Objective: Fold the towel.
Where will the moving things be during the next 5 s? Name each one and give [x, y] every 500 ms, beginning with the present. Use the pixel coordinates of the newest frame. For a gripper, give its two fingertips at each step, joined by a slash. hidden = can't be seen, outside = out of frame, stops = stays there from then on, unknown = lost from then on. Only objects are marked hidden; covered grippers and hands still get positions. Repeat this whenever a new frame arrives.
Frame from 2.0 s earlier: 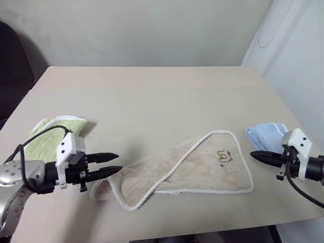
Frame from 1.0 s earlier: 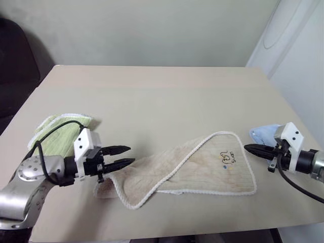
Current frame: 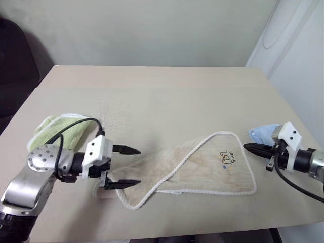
left gripper: [141, 153]/[141, 181] [138, 185]/[119, 215] [141, 200]/[121, 226] [141, 197]/[125, 218] [139, 194]/[128, 210] [140, 187]/[131, 200] [135, 192]/[126, 205] [131, 197]/[129, 200] [141, 171]/[141, 174] [143, 153]/[145, 157] [140, 149]/[143, 157]
right gripper: [244, 145]/[243, 146] [238, 147]/[238, 149] [237, 149]/[237, 150] [237, 148]/[237, 150] [237, 147]/[236, 149] [236, 147]/[236, 148] [236, 146]/[236, 148] [236, 146]/[235, 147] [235, 144]/[234, 145] [230, 143]/[229, 144] [225, 144]/[225, 145]

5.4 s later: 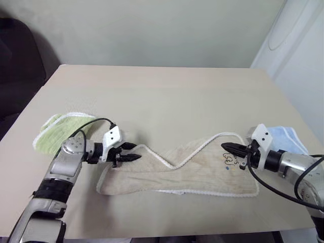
beige towel with white trim: [181, 167] [180, 166] [181, 166] [181, 166] [181, 166] [179, 108] [180, 102] [171, 148] [170, 145] [172, 147] [173, 147]
left gripper: [137, 145]/[142, 156] [139, 145]/[143, 149] [140, 140]/[143, 143] [140, 138]/[143, 141] [139, 137]/[143, 141] [110, 70]/[111, 72] [98, 90]/[101, 91] [98, 129]/[100, 131] [103, 121]/[106, 122] [109, 127]/[112, 128] [106, 127]/[115, 131]
right gripper: [221, 144]/[221, 146] [227, 138]/[226, 140] [239, 127]/[228, 137] [238, 129]/[227, 139] [232, 135]/[230, 137] [253, 89]/[251, 91] [265, 97]/[263, 99] [246, 147]/[243, 150] [239, 139]/[236, 141] [236, 138]/[233, 140] [238, 133]/[232, 138]

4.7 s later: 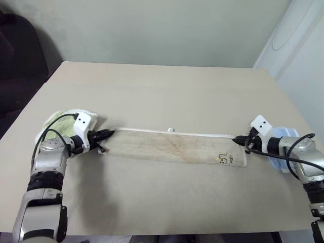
beige towel with white trim: [173, 147] [173, 147] [173, 147] [172, 147] [171, 147] [176, 146] [194, 144] [183, 145] [180, 146] stops
left gripper: [111, 130]/[115, 131] [102, 125]/[115, 131] [102, 116]/[116, 124] [115, 118]/[128, 129] [129, 121]/[139, 134] [130, 122]/[141, 135] [127, 120]/[139, 133] [130, 119]/[142, 131] [131, 120]/[143, 132] [131, 119]/[143, 131] [126, 118]/[138, 127]
right gripper: [235, 137]/[232, 140] [241, 130]/[232, 137] [245, 130]/[238, 137] [237, 141]/[237, 150] [229, 152]/[235, 162] [235, 149]/[240, 157] [253, 140]/[254, 144] [219, 136]/[217, 138] [203, 147]/[198, 152] [206, 143]/[201, 147] [209, 139]/[206, 141]

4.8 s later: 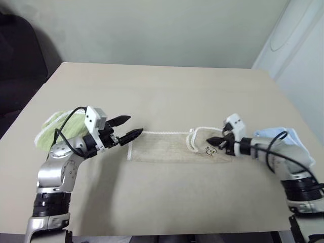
beige towel with white trim: [180, 146] [180, 146] [180, 146] [182, 146] [185, 146] [188, 146] [186, 137] [201, 136] [204, 140] [207, 143] [207, 144]
left gripper: [131, 116]/[143, 129] [117, 119]/[130, 126] [129, 140]/[127, 145] [135, 145]/[126, 158] [144, 144]/[134, 157] [152, 145]/[149, 150] [150, 120]/[148, 124] [205, 121]/[203, 124] [210, 135]/[215, 142] [216, 136]/[224, 144] [205, 132]/[209, 137]
right gripper: [209, 138]/[206, 140] [210, 140]/[207, 142] [214, 113]/[204, 123] [210, 113]/[200, 122] [211, 114]/[200, 123] [212, 115]/[201, 124] [227, 114]/[215, 121] [253, 114]/[238, 119] [253, 116]/[238, 120] [250, 118]/[235, 122] [239, 126]/[228, 130]

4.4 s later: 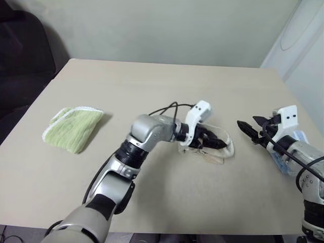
beige towel with white trim: [207, 143] [207, 144] [207, 144] [207, 144] [207, 144] [207, 144] [205, 145] [227, 126] [299, 116] [302, 141] [297, 142]
left gripper: [218, 137]/[227, 146] [207, 132]/[212, 139] [197, 128]/[198, 132] [183, 114]/[180, 116] [184, 121]/[181, 123] [184, 127]/[181, 129] [186, 128]/[182, 131] [186, 126]/[182, 129] [188, 123]/[185, 126] stops
right gripper: [253, 116]/[237, 121] [241, 125]/[230, 128] [229, 133]/[222, 136] [228, 130]/[221, 134] [227, 139]/[226, 143] [220, 145]/[225, 151] [204, 147]/[207, 149] [232, 125]/[234, 127] [310, 117]/[313, 123] [311, 147]/[316, 161] [313, 140]/[319, 164]

